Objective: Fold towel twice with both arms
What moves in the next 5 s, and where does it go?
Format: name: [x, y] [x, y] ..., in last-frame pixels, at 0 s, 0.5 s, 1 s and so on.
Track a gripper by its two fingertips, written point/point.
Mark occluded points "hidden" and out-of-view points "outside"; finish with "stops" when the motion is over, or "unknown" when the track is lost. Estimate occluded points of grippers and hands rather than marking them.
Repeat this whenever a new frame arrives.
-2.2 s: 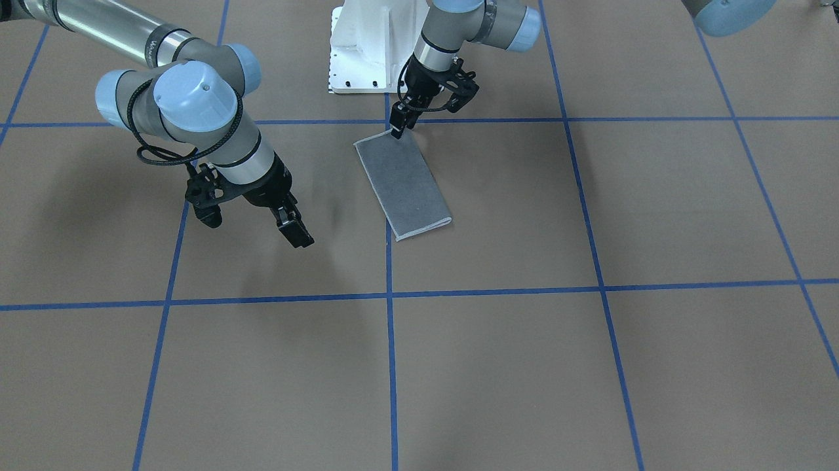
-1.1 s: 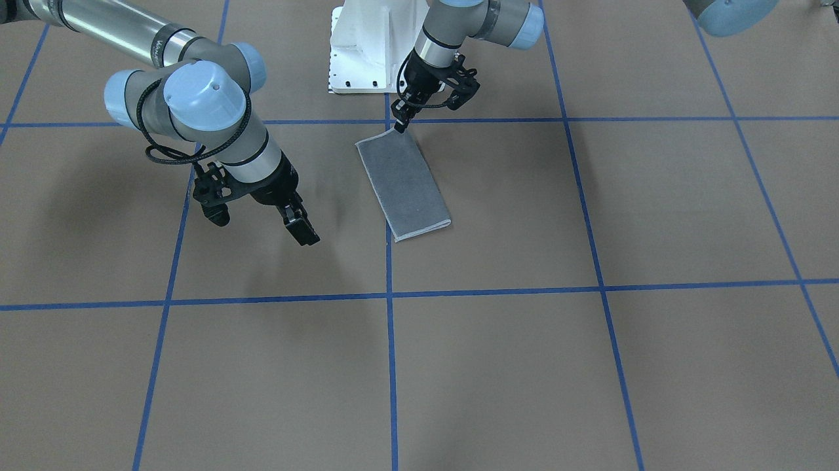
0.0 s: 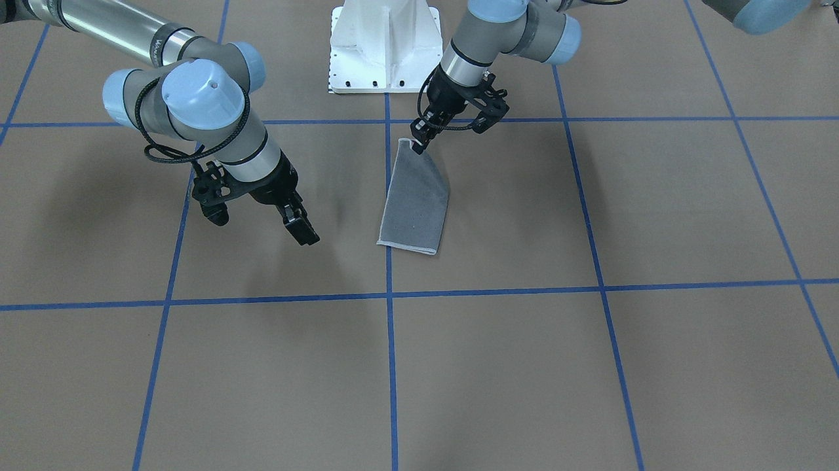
grey towel with pink inner side: [414, 200] [413, 213] [412, 225] [415, 233] [418, 240] stops
robot's left gripper: [416, 153]/[416, 153] [402, 182]/[401, 182] [402, 217]/[402, 218] [407, 233]/[407, 233] [413, 240]/[413, 240] [419, 248]/[419, 248] [424, 260]/[421, 265] [431, 261]/[411, 286] [445, 260]/[420, 286] [499, 246]/[474, 271] [544, 238]/[521, 262]
robot's right gripper: [314, 241]/[298, 205] [291, 248]/[276, 211] [281, 250]/[266, 212] [281, 250]/[266, 213] [282, 250]/[267, 213] [283, 249]/[267, 212] [284, 249]/[268, 212] [285, 248]/[270, 211] [305, 247]/[288, 211] [352, 251]/[331, 218] [392, 269]/[371, 237]

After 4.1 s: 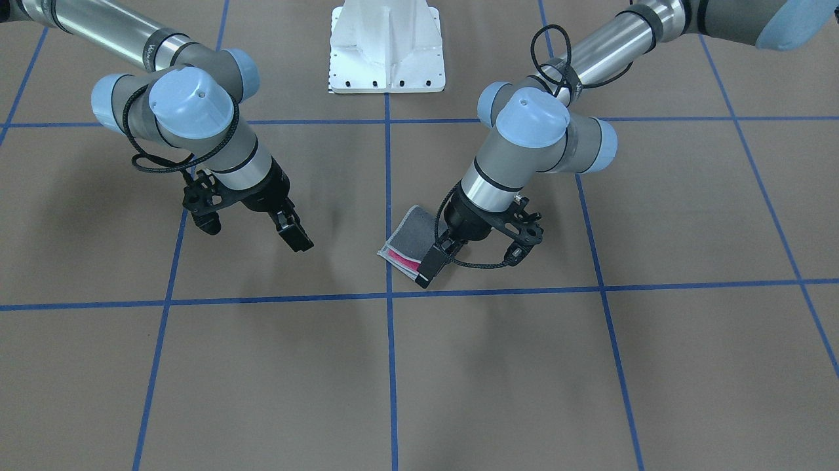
robot's left gripper: [447, 259]/[422, 285] [508, 244]/[484, 268] [545, 238]/[523, 262] stops
robot's right gripper: [309, 247]/[291, 211] [359, 253]/[337, 221] [396, 271]/[375, 238] [414, 266]/[394, 241] [413, 254]/[392, 237] [406, 254]/[384, 241] [401, 255]/[380, 245] [400, 253]/[384, 245] [393, 249]/[391, 247] stops

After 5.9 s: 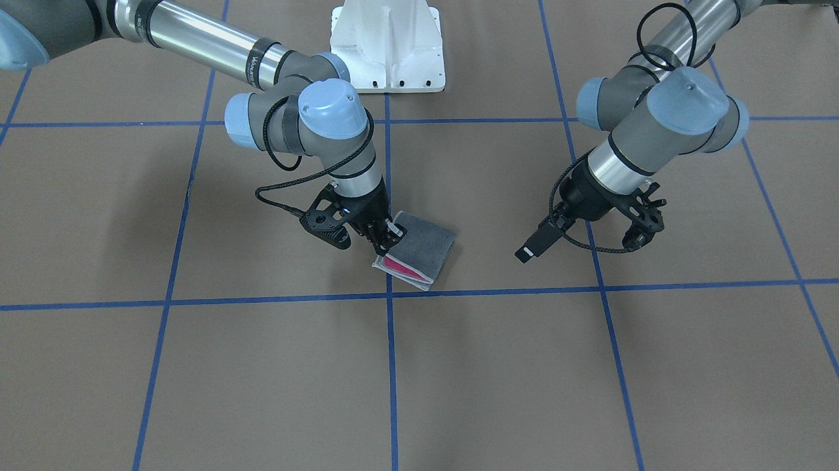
grey towel with pink inner side: [416, 250] [411, 254] [407, 257] [404, 261] stops
robot's left gripper: [542, 234]/[520, 259] [541, 234]/[520, 258] [541, 234]/[519, 258] [540, 234]/[518, 258] [540, 234]/[518, 258] [540, 234]/[518, 258] [535, 234]/[513, 258] [501, 242]/[477, 265] [442, 243]/[414, 262] [425, 242]/[395, 260] [430, 247]/[401, 266]
robot's right gripper: [384, 253]/[383, 253] [378, 263]/[377, 263] [374, 271]/[373, 270] [374, 277]/[373, 276] [372, 281]/[371, 280] [370, 283]/[368, 281] [376, 296]/[344, 279] [315, 315]/[277, 293] [238, 320]/[204, 294] [223, 321]/[190, 295] [223, 321]/[189, 296]

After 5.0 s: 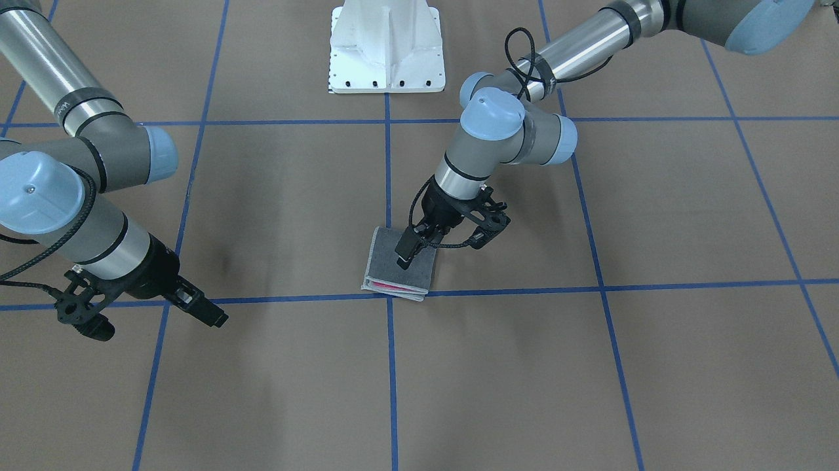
robot's left gripper: [430, 247]/[402, 267] [433, 249]/[404, 269] [433, 249]/[405, 269] [435, 249]/[407, 269] [446, 242]/[418, 262] [504, 228]/[473, 242] [605, 218]/[563, 225] [715, 219]/[663, 218] [789, 223]/[737, 215] outside/[805, 219] outside/[827, 205]
robot's right gripper: [223, 321]/[189, 296] [223, 322]/[189, 296] [224, 322]/[190, 296] [225, 322]/[191, 296] [223, 322]/[190, 297] [194, 318]/[161, 294] [132, 306]/[90, 291] [40, 266]/outside outside outside outside

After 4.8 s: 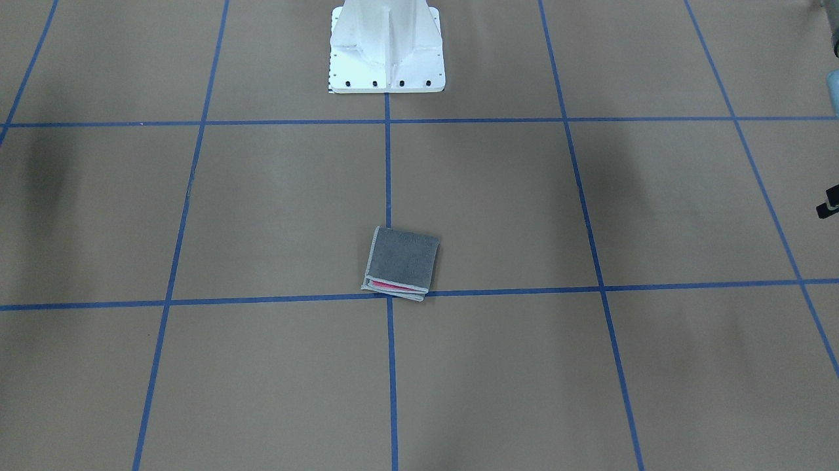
robot's left gripper: outside/[819, 214] outside/[829, 200] outside outside outside stops

